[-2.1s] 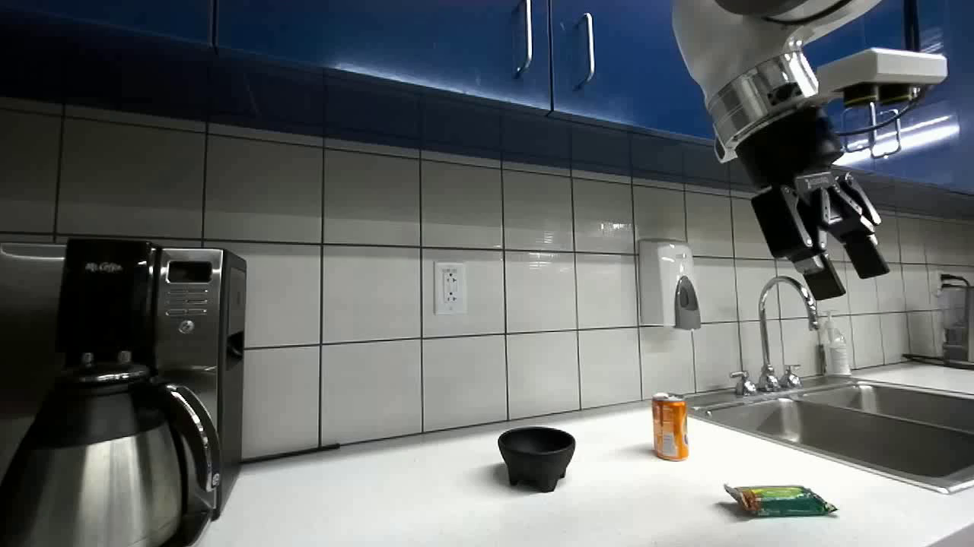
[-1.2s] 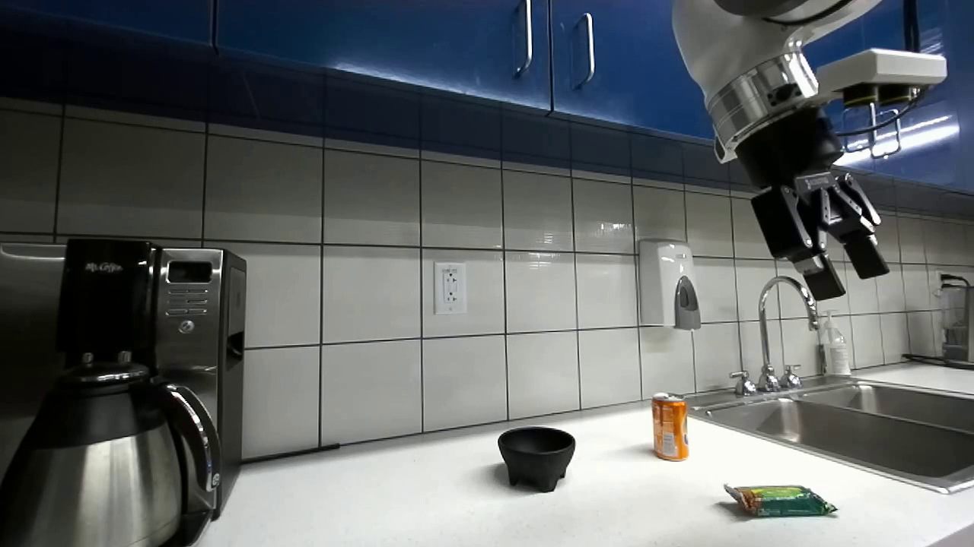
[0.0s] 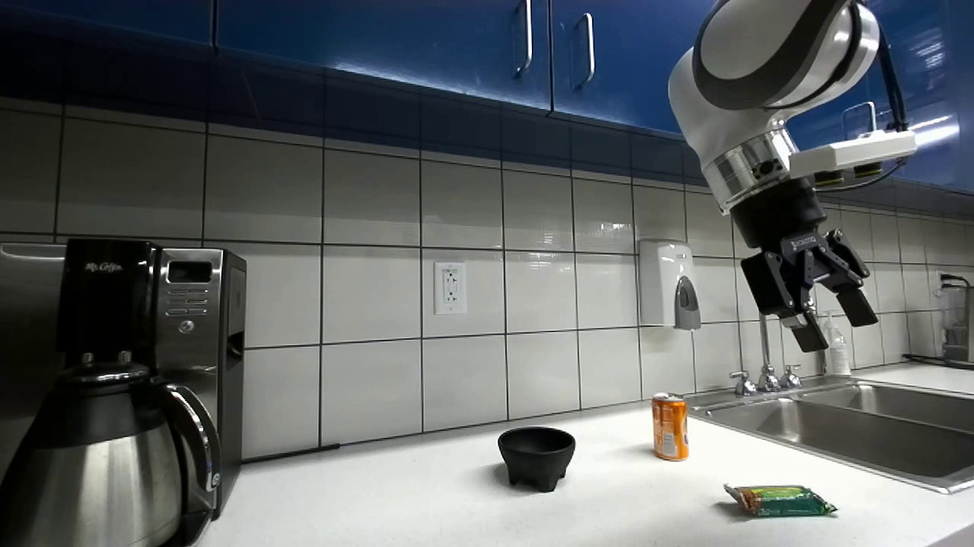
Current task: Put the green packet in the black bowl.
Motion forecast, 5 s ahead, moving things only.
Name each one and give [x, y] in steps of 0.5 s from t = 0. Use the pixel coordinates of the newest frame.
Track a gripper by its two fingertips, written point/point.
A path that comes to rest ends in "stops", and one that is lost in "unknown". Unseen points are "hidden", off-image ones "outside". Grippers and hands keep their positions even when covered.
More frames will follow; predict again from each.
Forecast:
gripper: [859, 325]/[818, 349] [858, 354]/[822, 380] [839, 369]/[819, 392] [816, 382]/[811, 405] [785, 399]/[792, 421] [783, 408]/[801, 428] [775, 415]/[797, 437] [760, 436]/[785, 462] [755, 466]/[782, 496] [752, 477]/[779, 508] [752, 477]/[779, 508]

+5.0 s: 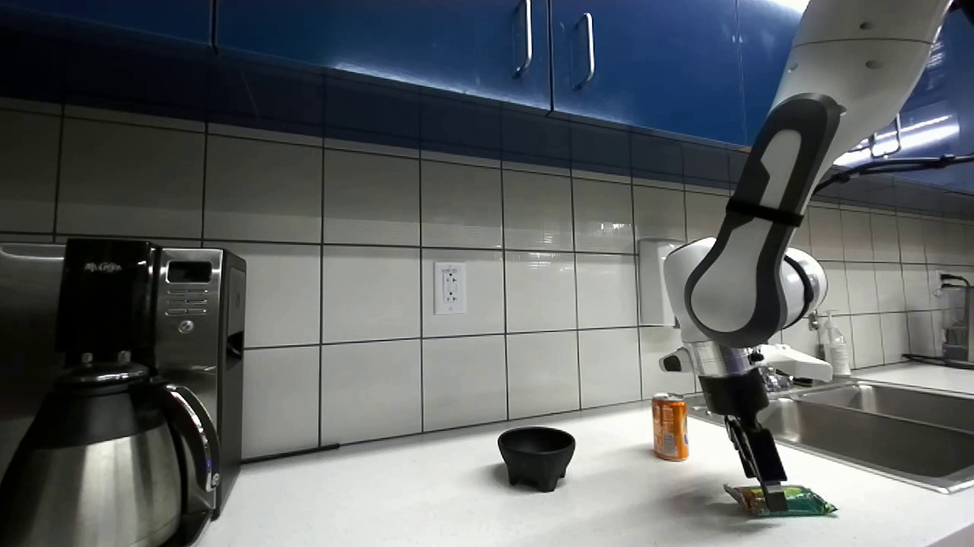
green snack packet: [781, 500] [781, 500] [780, 500] [779, 500] [772, 494] [739, 465] [708, 443] [684, 435] [660, 427] [631, 425] [599, 428]
gripper: [752, 477]/[779, 508] [754, 480]/[781, 511] [759, 490]/[781, 515] [763, 499]/[776, 513] [758, 496]/[770, 510] [721, 463]/[732, 477] [692, 440]/[702, 453] [670, 434]/[680, 447] [646, 424]/[656, 437] [617, 420]/[625, 433] [586, 429]/[594, 442]

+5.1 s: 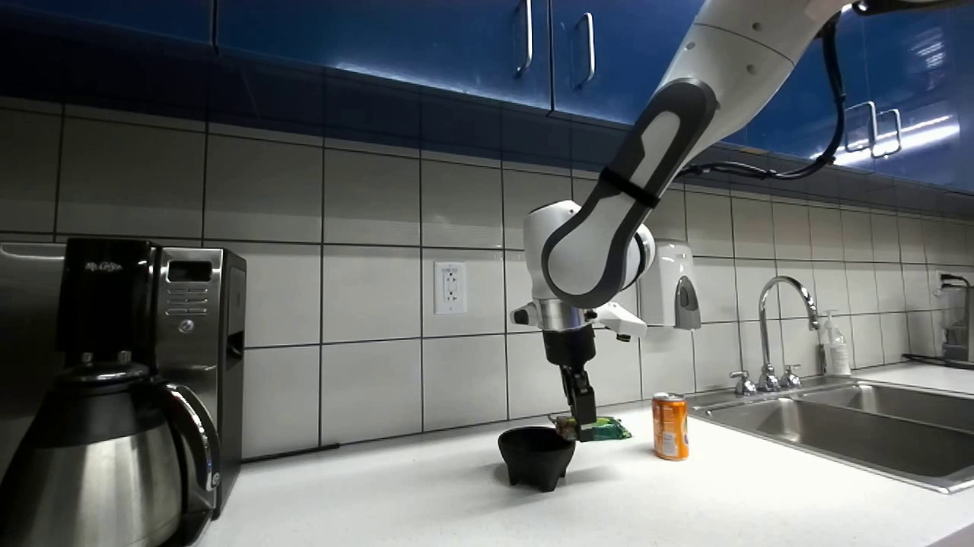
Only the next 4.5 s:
green snack packet: [590, 428] [572, 418] [563, 422] [559, 433] stops
gripper: [579, 427]/[586, 440] [558, 413]/[565, 426] [554, 421]/[561, 434] [550, 417]/[560, 437] [548, 406]/[562, 433] [587, 402]/[593, 423] [610, 400]/[611, 418] [646, 410]/[649, 431] [686, 418]/[691, 441] [717, 425]/[718, 451]

